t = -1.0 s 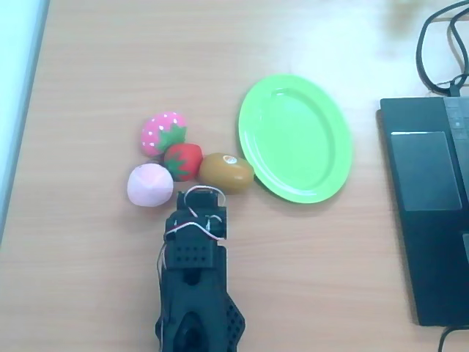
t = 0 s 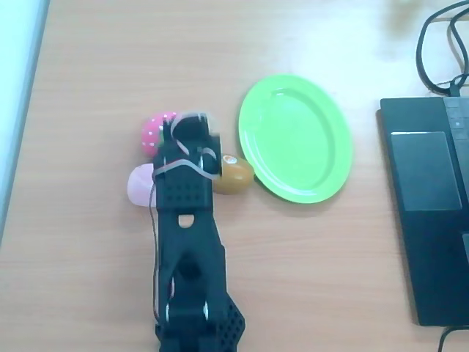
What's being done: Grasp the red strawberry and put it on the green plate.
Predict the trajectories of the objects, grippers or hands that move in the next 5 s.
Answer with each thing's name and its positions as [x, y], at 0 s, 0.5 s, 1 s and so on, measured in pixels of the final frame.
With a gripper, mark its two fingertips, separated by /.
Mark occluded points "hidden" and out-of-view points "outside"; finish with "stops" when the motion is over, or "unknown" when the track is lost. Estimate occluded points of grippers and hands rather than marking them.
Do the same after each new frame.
gripper: [193, 129]/[193, 129] [194, 126]/[187, 122] [185, 122]/[134, 151] [200, 136]/[156, 161] [211, 143]/[169, 163] [210, 149]/[169, 169] [209, 156]/[169, 176] [207, 152]/[166, 166] [208, 154]/[168, 167] [205, 157]/[182, 166] [204, 155]/[188, 162]

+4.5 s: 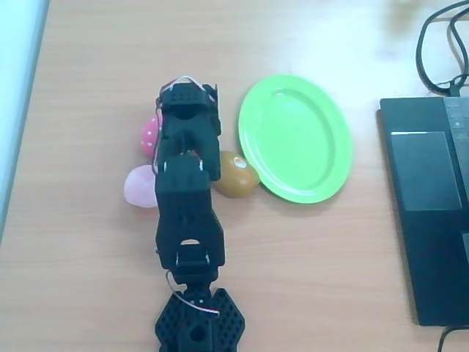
red strawberry: [184, 161] hidden hidden hidden hidden hidden hidden [281, 109] stops
gripper: [205, 157]/[182, 166] [204, 155]/[188, 162] [204, 117]/[185, 117] [259, 111]/[247, 98] [284, 127]/[280, 112] [289, 125]/[283, 97] [286, 126]/[277, 82] [283, 108]/[282, 90] [218, 88]/[218, 88] [209, 154]/[209, 154] [204, 171]/[204, 171]

